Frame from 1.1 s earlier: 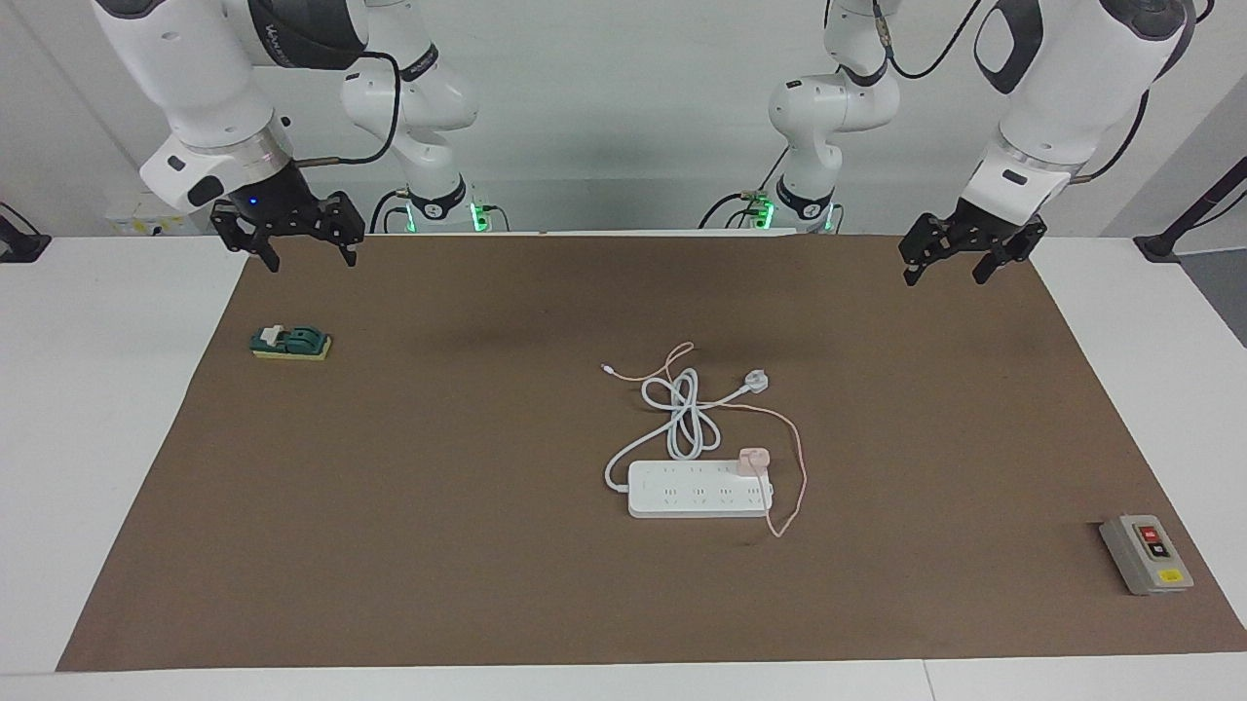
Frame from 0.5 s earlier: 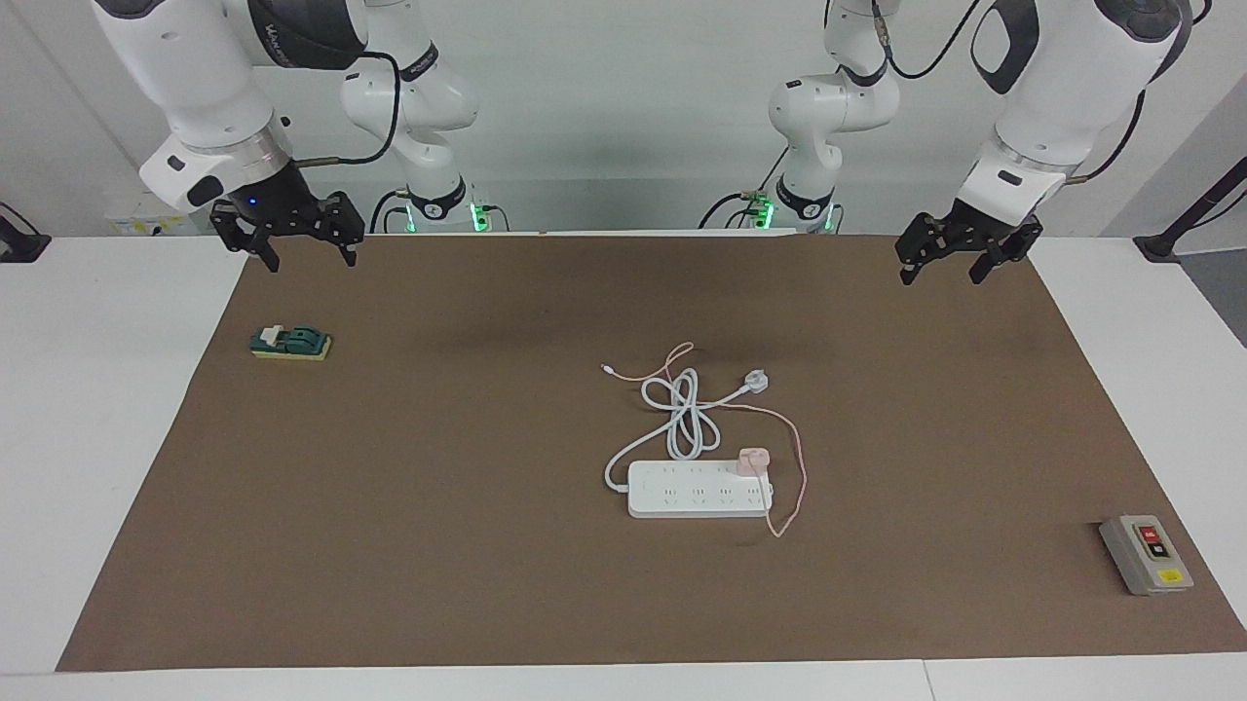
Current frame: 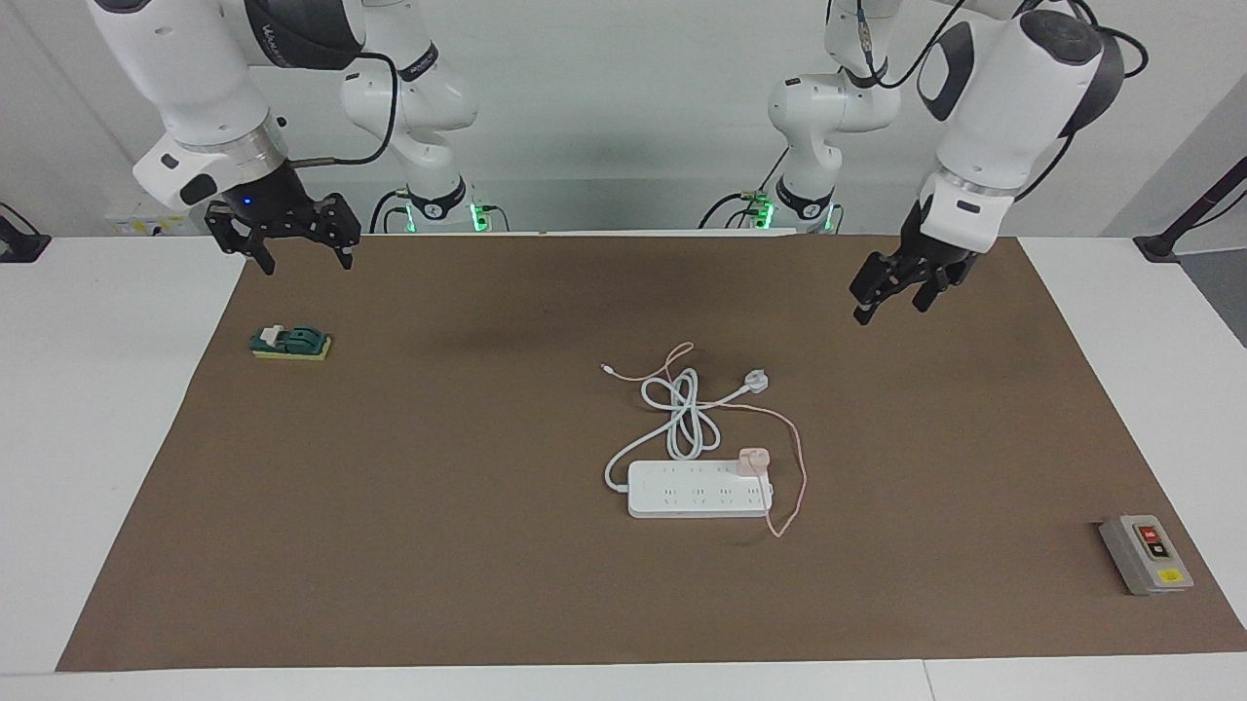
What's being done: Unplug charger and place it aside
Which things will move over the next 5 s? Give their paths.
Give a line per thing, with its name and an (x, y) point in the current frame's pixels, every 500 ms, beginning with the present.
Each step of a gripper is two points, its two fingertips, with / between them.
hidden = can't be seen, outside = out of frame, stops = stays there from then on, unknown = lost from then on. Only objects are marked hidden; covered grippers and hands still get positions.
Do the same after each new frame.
pink charger with cable: (754, 460) (754, 460) (754, 460) (754, 460) (754, 460) (754, 460) (754, 460) (754, 460) (754, 460) (758, 459) (833, 440)
robot's left gripper: (863, 321)/(916, 308) (840, 405)/(851, 360) (850, 449)/(840, 400) (816, 467)/(800, 415) (785, 478)/(771, 427) (767, 481)/(751, 430) (758, 481)/(744, 432) (751, 474)/(744, 453) (750, 472)/(745, 457) (751, 471)/(747, 455) (827, 459)/(821, 441)
robot's right gripper: (274, 268)/(345, 263) (308, 281)/(371, 286) (464, 345)/(503, 372) (601, 393)/(613, 441) (656, 442)/(661, 495) (677, 467)/(685, 520) (664, 459)/(674, 512) stops

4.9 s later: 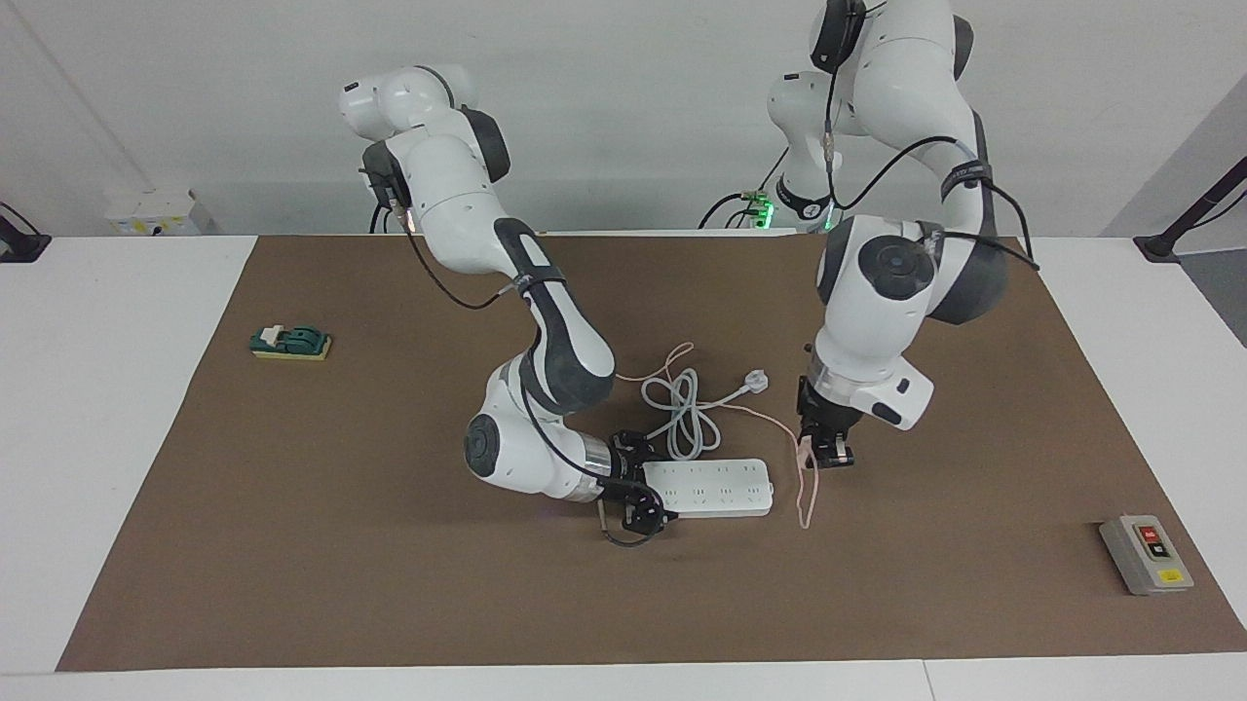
pink charger with cable: (814, 450) (953, 373) (994, 354) (944, 393) (937, 384) stops
robot's left gripper: (812, 464)/(806, 447) (953, 384)/(951, 366) (1003, 349)/(1011, 336) (978, 363)/(992, 341) (978, 354)/(1013, 323) (972, 299)/(1028, 286) (943, 263)/(1008, 257) (946, 257)/(1011, 253) (939, 269)/(1004, 267) stops
robot's right gripper: (663, 463)/(673, 514) (665, 462)/(675, 514) (618, 448)/(627, 505) (471, 382)/(502, 425) (333, 352)/(393, 364) (237, 302)/(314, 296) (242, 265)/(317, 262) (246, 276)/(320, 274) stops

